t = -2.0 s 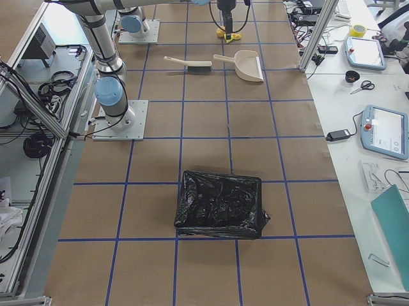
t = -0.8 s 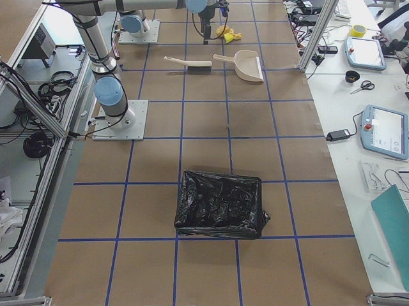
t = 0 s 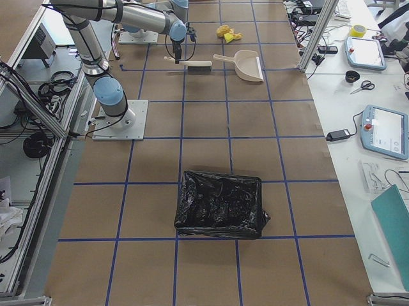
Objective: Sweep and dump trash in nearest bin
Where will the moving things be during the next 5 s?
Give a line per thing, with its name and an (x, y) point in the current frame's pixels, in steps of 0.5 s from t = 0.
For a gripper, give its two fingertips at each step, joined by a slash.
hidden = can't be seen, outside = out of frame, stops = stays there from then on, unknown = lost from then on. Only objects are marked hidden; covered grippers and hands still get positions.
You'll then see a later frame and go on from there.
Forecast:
beige hand brush with dark bristles: (194, 65) (194, 65) (194, 65) (194, 65) (194, 65) (193, 64) (192, 64) (192, 64) (193, 63) (196, 61) (205, 56)
beige dustpan: (246, 65) (246, 65) (246, 65) (246, 65) (246, 65) (246, 65) (246, 65) (246, 67) (251, 59) (257, 42) (259, 17)
robot's left gripper: outside outside (223, 2)/(224, 9) (229, 19)/(228, 27) (230, 38)/(229, 46) (228, 51)/(227, 59) (225, 55)/(224, 63) (223, 59)/(223, 63) (224, 57)/(224, 60) (236, 33)/(235, 36) (238, 3)/(236, 5)
robot's right gripper: (175, 54)/(177, 64) (172, 56)/(173, 67) (172, 56)/(173, 66) (173, 57)/(172, 66) (172, 60)/(171, 65) (171, 60)/(171, 63) (171, 60)/(170, 63) (170, 60)/(170, 63) (170, 59)/(170, 62) (174, 56)/(172, 59) (183, 52)/(182, 55)

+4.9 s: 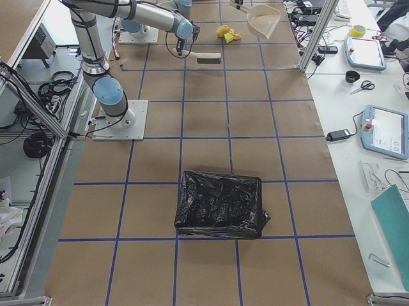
beige hand brush with dark bristles: (203, 57) (210, 53) (216, 49) (216, 45) (215, 40) (213, 35) (213, 30) (214, 24) (216, 19) (217, 19) (221, 21)
beige dustpan: (262, 18) (248, 13) (234, 7) (230, 7) (228, 10) (227, 12) stops
round orange-brown bread roll: (223, 31) (223, 31) (223, 31) (223, 30) (223, 30) (223, 30) (223, 26) (224, 19) (225, 14) (230, 11) (233, 10)
yellow sponge piece: (228, 38) (228, 38) (228, 38) (228, 38) (229, 38) (229, 38) (230, 35) (231, 31) stops
small golden croissant: (235, 36) (235, 36) (235, 36) (235, 36) (235, 36) (235, 36) (237, 34) (240, 32) stops
robot's left gripper: (239, 8)/(237, 11) outside outside outside outside stops
robot's right gripper: (181, 53)/(180, 56) (189, 48)/(187, 50) (198, 40)/(196, 42) (200, 33)/(198, 35) (199, 27)/(197, 29) (199, 24)/(196, 25) (198, 22)/(195, 24) (196, 19)/(195, 22) (195, 16)/(195, 19) (193, 16)/(193, 19) (200, 17)/(199, 20)

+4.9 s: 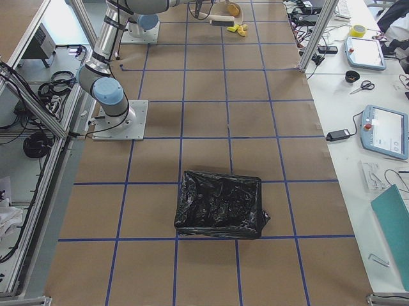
beige hand brush with dark bristles: (218, 20) (234, 25) (244, 29) (241, 29) (235, 24) (227, 17) (219, 10) (220, 7) (220, 6) (219, 9) (219, 12)
yellow sponge piece: (233, 28) (233, 28) (233, 28) (234, 27) (231, 24) (226, 22) (221, 19) (221, 14) (220, 13) (220, 15) (220, 18)
small golden croissant: (242, 30) (242, 30) (242, 30) (242, 28) (239, 26) (235, 22) (231, 18) (230, 18) (231, 18) stops
robot's right gripper: (197, 16)/(196, 18) (215, 23)/(214, 26) (225, 26)/(224, 28) (221, 29)/(221, 32) (215, 26)/(216, 30) (198, 11)/(199, 14) (198, 6)/(198, 10) (199, 1)/(199, 5) (200, 1)/(200, 5) (202, 4)/(202, 7) (199, 6)/(199, 10)

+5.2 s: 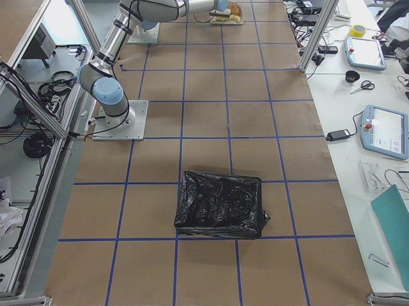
beige hand brush with dark bristles: (219, 13) (219, 11) (223, 12) (225, 21) (222, 37) (217, 51) (209, 59) (205, 63) stops
robot's right gripper: (196, 7)/(196, 11) (194, 7)/(194, 10) (198, 6)/(198, 9) (210, 13)/(209, 17) (207, 29)/(207, 32) (193, 50)/(193, 53) (185, 57)/(184, 60) stops

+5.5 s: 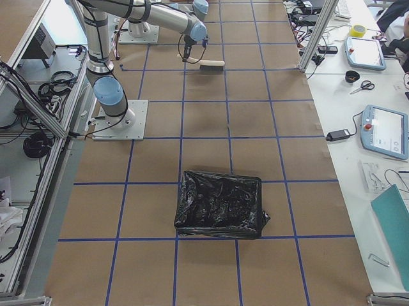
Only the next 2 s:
robot's right gripper: (184, 59)/(184, 62) (186, 57)/(185, 63) (188, 55)/(187, 62) (202, 34)/(201, 42) (196, 13)/(196, 21)

